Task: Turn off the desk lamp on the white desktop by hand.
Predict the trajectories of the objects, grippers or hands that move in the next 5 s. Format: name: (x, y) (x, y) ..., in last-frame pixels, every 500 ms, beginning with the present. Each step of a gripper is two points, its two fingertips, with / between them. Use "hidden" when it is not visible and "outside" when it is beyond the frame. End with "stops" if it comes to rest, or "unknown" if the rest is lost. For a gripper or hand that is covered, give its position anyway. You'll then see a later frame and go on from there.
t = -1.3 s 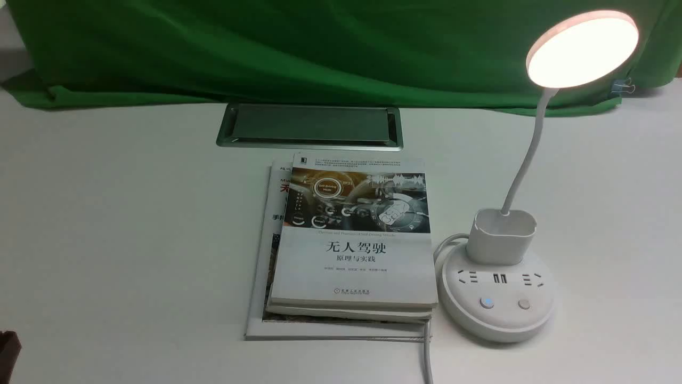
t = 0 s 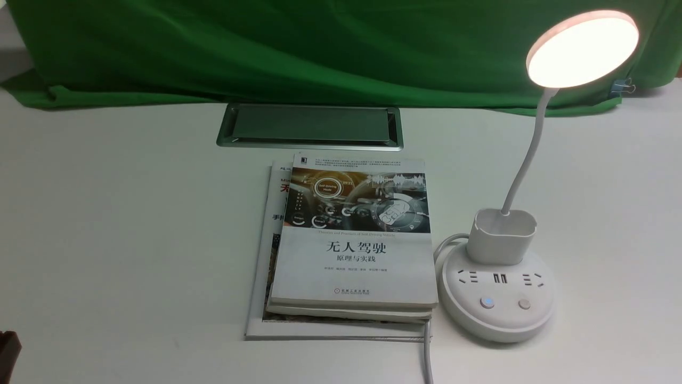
robot's right gripper: outside outside (621, 328)/(625, 328) (547, 288)/(550, 287) (529, 294)/(532, 293) (521, 294)/(523, 294) (524, 269)/(527, 269) (603, 308)/(606, 307) (619, 302)/(623, 301) outside outside

